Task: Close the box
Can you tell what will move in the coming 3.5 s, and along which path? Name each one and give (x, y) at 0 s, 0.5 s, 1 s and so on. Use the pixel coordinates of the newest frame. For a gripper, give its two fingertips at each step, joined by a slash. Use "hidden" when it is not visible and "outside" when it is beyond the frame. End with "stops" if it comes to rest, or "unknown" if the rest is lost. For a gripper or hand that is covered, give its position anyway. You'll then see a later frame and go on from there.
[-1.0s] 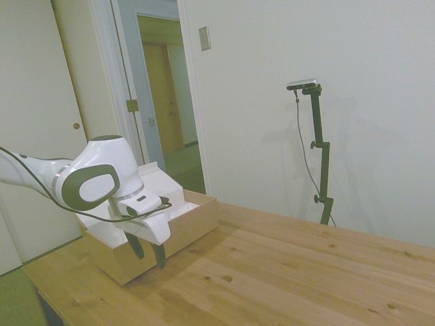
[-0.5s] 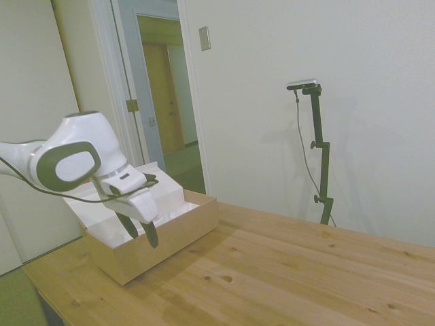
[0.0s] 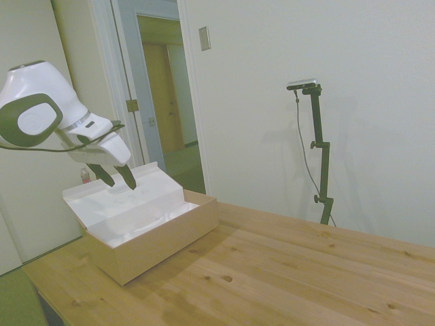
gripper: (134, 188)/(115, 185) (118, 156)/(98, 160) (110, 156)/(91, 166) (102, 162)/(84, 174) (109, 172)/(92, 184) (99, 166)/(81, 178) (107, 175)/(90, 187) (139, 157)/(124, 173)

